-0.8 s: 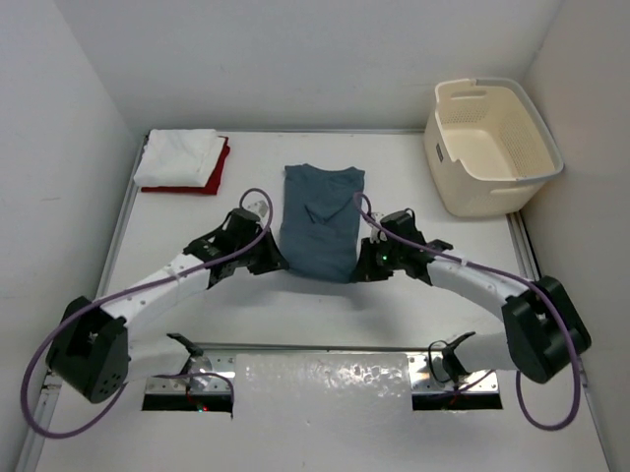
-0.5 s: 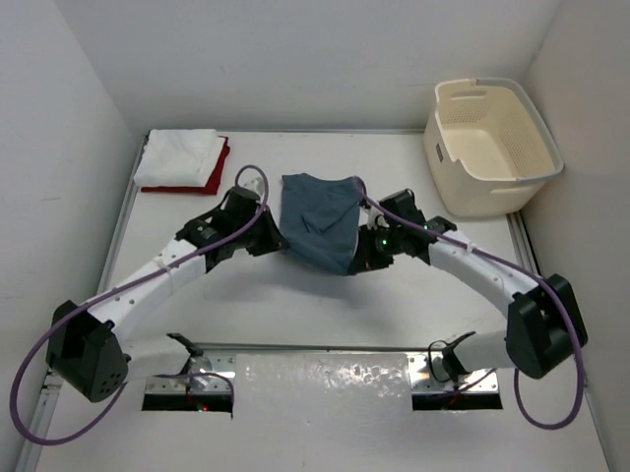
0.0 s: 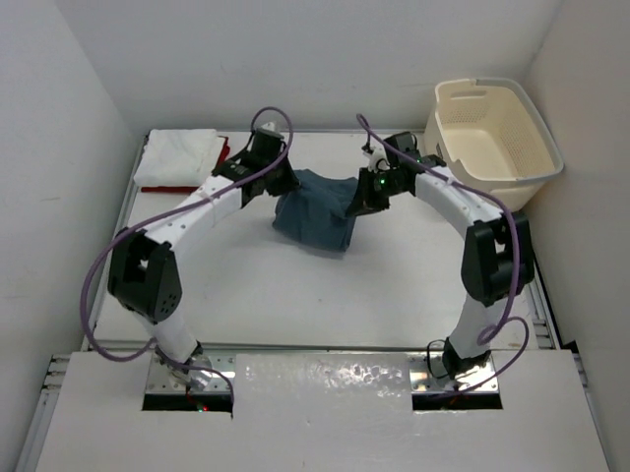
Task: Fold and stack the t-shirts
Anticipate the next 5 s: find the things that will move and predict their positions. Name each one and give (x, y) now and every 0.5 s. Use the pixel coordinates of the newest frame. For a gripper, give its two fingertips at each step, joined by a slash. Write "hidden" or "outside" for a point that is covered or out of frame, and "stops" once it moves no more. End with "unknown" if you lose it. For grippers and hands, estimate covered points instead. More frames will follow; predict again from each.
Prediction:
blue t-shirt: (317, 209) (319, 203) (321, 198) stops
robot's left gripper: (297, 185)/(299, 185) (298, 162)/(300, 161) (301, 167)/(310, 164) (291, 173)/(318, 163) (291, 207)/(317, 197) (288, 207)/(313, 197) (296, 155)/(321, 147) (300, 179)/(322, 170) (281, 170)/(302, 161) (268, 168)/(293, 160) (275, 193)/(302, 190)
robot's right gripper: (348, 214)/(349, 215) (351, 183)/(352, 183) (349, 178)/(354, 180) (339, 159)/(361, 166) (317, 167)/(336, 178) (325, 155)/(342, 167) (321, 158)/(337, 164) (311, 197)/(325, 205) (320, 207)/(332, 216) (320, 190)/(336, 193) (332, 198)/(353, 196)

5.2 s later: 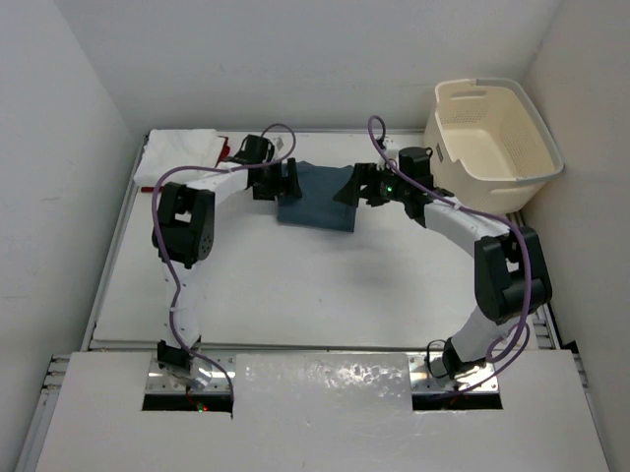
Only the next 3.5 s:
blue t-shirt: (317, 197) (323, 196) (319, 193) (282, 178) (232, 162) (215, 145) (192, 141) (187, 151)
robot's left gripper: (278, 199)/(302, 196) (296, 200)/(305, 199) (294, 193)/(297, 193) (259, 163)/(262, 164) (210, 142)/(213, 143) (196, 124)/(199, 125) (165, 123)/(168, 124) (142, 146)/(172, 150)
robot's right gripper: (335, 197)/(358, 194) (341, 200)/(364, 196) (347, 204)/(372, 198) (351, 209)/(377, 202) (351, 207)/(377, 201) (350, 206)/(376, 201) (349, 209)/(374, 204) (347, 204)/(372, 200)

